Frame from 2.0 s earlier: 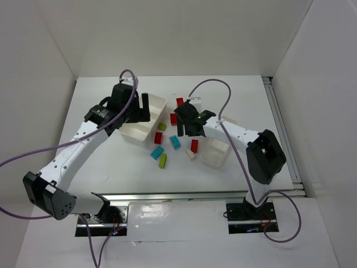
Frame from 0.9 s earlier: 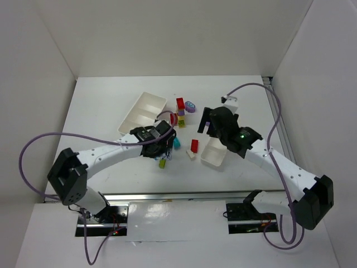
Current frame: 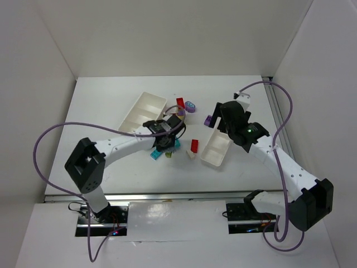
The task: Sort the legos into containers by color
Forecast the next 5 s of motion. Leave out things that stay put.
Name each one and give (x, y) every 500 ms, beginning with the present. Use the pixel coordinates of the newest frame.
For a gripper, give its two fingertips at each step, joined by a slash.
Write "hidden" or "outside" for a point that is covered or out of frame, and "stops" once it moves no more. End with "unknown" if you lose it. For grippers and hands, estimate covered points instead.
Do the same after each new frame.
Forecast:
long lime green brick: (169, 151) (157, 103) hidden hidden (156, 111) (156, 111) hidden (156, 111) stops
turquoise brick: (175, 142) (175, 142) (175, 142) (175, 142) (175, 142) (178, 140) hidden (146, 113) (144, 117) (145, 121) hidden
robot's left gripper: (166, 150)/(170, 151) (154, 102)/(158, 101) (149, 104)/(160, 101) (155, 115)/(168, 114) (168, 146)/(181, 144) (176, 142)/(181, 141) (165, 120)/(171, 119) (141, 115)/(147, 113) (139, 117)/(146, 115) (141, 115)/(154, 113) (151, 144)/(168, 148)
robot's right gripper: (214, 120)/(232, 126) (216, 119)/(234, 125) (217, 119)/(235, 124) (216, 120)/(233, 126) (215, 121)/(234, 127) (216, 122)/(234, 127) (215, 121)/(234, 126) (212, 115)/(230, 120) (212, 112)/(229, 117) (213, 113)/(230, 117) (214, 114)/(232, 119)

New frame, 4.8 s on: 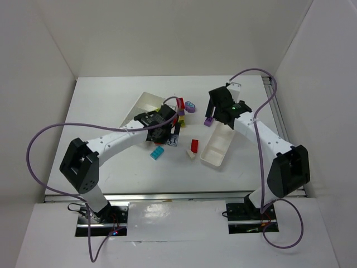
turquoise brick: (157, 152) (157, 152) (159, 155) (163, 128) (141, 119) (136, 116) (138, 119) (139, 120) (139, 119) hidden hidden
robot's left gripper: (155, 139)/(173, 143) (153, 145)/(166, 149) (158, 151)/(164, 152) (163, 125)/(168, 125) (137, 116)/(142, 115) (131, 114)/(139, 112) (136, 112)/(148, 111) (155, 136)/(169, 137) (154, 141)/(168, 141) (159, 139)/(163, 139) (155, 132)/(170, 133)
robot's right gripper: (214, 113)/(232, 118) (215, 115)/(233, 119) (215, 114)/(233, 119) (219, 112)/(237, 117) (230, 106)/(247, 114) (228, 106)/(245, 114) (228, 107)/(244, 115) (229, 112)/(246, 120) stops

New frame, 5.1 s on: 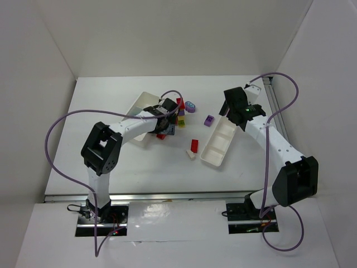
red brick with printed side: (162, 134) (163, 131) (138, 117) (132, 130) (139, 135) stops
red rectangular brick: (194, 146) (194, 146) (194, 146) (194, 146) (194, 146) (194, 146) (194, 146) (192, 141) (186, 129) hidden (137, 125)
robot's left gripper: (156, 132)/(169, 133) (162, 131)/(167, 132) (135, 116)/(142, 115) (122, 127)/(138, 122) (143, 110)/(158, 108) (138, 114)/(152, 111) (130, 113)/(144, 109) (131, 115)/(144, 111) (111, 117)/(124, 110) (94, 116)/(106, 106) (95, 115)/(108, 105)
robot's right gripper: (228, 112)/(245, 121) (228, 112)/(245, 121) (228, 112)/(246, 120) (228, 113)/(245, 121) (220, 114)/(239, 119) (186, 130)/(203, 130) (188, 141)/(202, 141) (194, 145)/(200, 145) (167, 123)/(174, 121) (137, 123)/(143, 120) (130, 125)/(139, 119)

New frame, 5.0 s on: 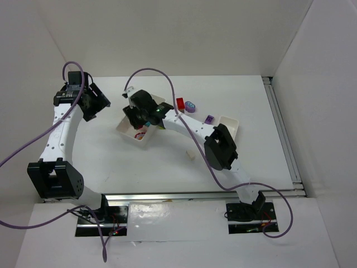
red rectangular brick: (137, 125) (130, 131) (130, 131) (130, 131) (130, 131) (130, 131) (130, 131) hidden hidden hidden hidden
white brick: (191, 155) (191, 155) (191, 155) (191, 155) hidden hidden (226, 125) (224, 127) stops
wide white divided tray: (142, 119) (142, 119) (142, 119) (142, 119) (142, 119) (142, 119) (142, 119) (138, 117) (133, 113) stops
robot's left gripper: (95, 115)/(108, 105) (92, 115)/(104, 105) (92, 115)/(105, 105) (93, 115)/(105, 105) (98, 106)/(108, 99) (139, 124)/(153, 123) (153, 134)/(169, 135) (155, 134)/(168, 134) (153, 127)/(165, 127) (157, 124)/(168, 124) (157, 123)/(163, 123)
robot's right gripper: (131, 124)/(139, 118) (143, 126)/(153, 120) (180, 150)/(196, 145) (188, 154)/(195, 151) (192, 145)/(196, 144) (226, 116)/(231, 117) (223, 119)/(236, 123) (228, 112)/(241, 117) (229, 113)/(243, 118) stops

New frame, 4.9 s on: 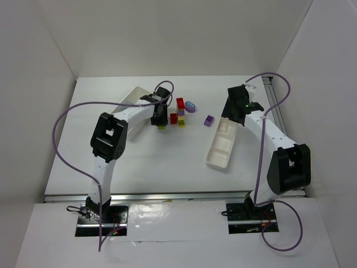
small lime green brick: (161, 127) (153, 101) (146, 99) (144, 101) (142, 103) hidden hidden hidden (142, 103) stops
multicolored brick stack: (181, 117) (181, 117) (181, 117) (181, 117) (181, 117) (181, 117) (180, 118) (181, 120) (177, 120) (179, 126) (181, 129)
rounded red brick: (180, 103) (180, 103) (180, 103) (180, 103) (180, 103) (180, 103) (180, 104) (180, 105) (171, 105) (170, 110) (170, 112)
robot's left gripper: (158, 125)/(164, 125) (148, 95)/(154, 94) (141, 99)/(150, 96) (146, 96)/(156, 92) (168, 92)/(181, 90) (177, 105)/(189, 104) (176, 104)/(185, 104) (178, 105)/(184, 105) (164, 102)/(169, 101) (171, 110)/(176, 109) (173, 113)/(176, 112)
robot's right gripper: (228, 115)/(241, 120) (227, 111)/(240, 115) (226, 112)/(240, 116) (222, 110)/(236, 114) (204, 110)/(221, 112) (212, 109)/(229, 112) (214, 109)/(231, 113) (214, 110)/(231, 114) (206, 113)/(224, 115) (178, 119)/(192, 112) (173, 121)/(185, 114)

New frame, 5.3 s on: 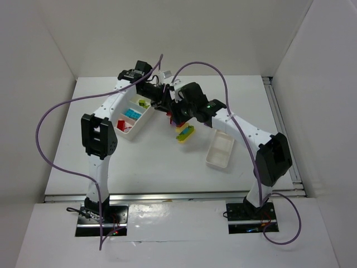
multicolored brick stack: (181, 129) (179, 130) (181, 131) (187, 134) (189, 132) (190, 135) (191, 138) stops
rounded red brick: (170, 112) (170, 111) (169, 112) (152, 111) (123, 118) hidden hidden hidden hidden hidden hidden
small red brick: (173, 119) (173, 119) (173, 119) (173, 119) (173, 119) (173, 119) (173, 119) (173, 119) (170, 117) (165, 114) (161, 111)
robot's left gripper: (173, 113)/(176, 112) (172, 112)/(175, 111) (172, 111)/(176, 110) (155, 112)/(160, 110) (117, 117)/(122, 113) (116, 125)/(121, 121) (115, 125)/(130, 117) (163, 109)/(178, 108) (166, 119)/(180, 119) (167, 119)/(178, 119) (162, 112)/(167, 112)
robot's right gripper: (172, 119)/(179, 114) (173, 118)/(179, 115) (177, 120)/(183, 117) (181, 121)/(187, 119) (185, 119)/(191, 117) (185, 121)/(191, 119) (181, 129)/(194, 125) (191, 114)/(207, 113) (207, 108)/(224, 110) (205, 108)/(222, 110) (198, 100)/(215, 102)

